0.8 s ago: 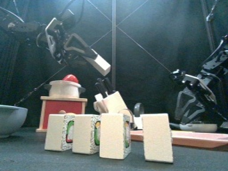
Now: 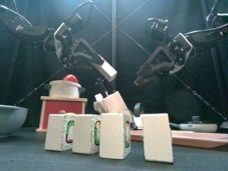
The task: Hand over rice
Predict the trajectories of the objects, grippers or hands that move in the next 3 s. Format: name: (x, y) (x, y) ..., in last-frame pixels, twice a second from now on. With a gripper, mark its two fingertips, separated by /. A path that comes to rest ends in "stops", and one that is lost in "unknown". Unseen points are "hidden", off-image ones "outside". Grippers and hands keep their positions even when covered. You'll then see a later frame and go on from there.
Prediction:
wooden rice box: (103, 68) (113, 63) (120, 61) (125, 60) stops
left gripper: (103, 63)/(96, 66) (113, 58)/(106, 60) (120, 55)/(113, 58) (125, 54)/(117, 57) stops
right gripper: (137, 75)/(135, 83) (132, 64)/(130, 75) (130, 58)/(128, 70) (129, 54)/(128, 67) (128, 54)/(127, 66) (127, 55)/(127, 65) (126, 56)/(128, 63)

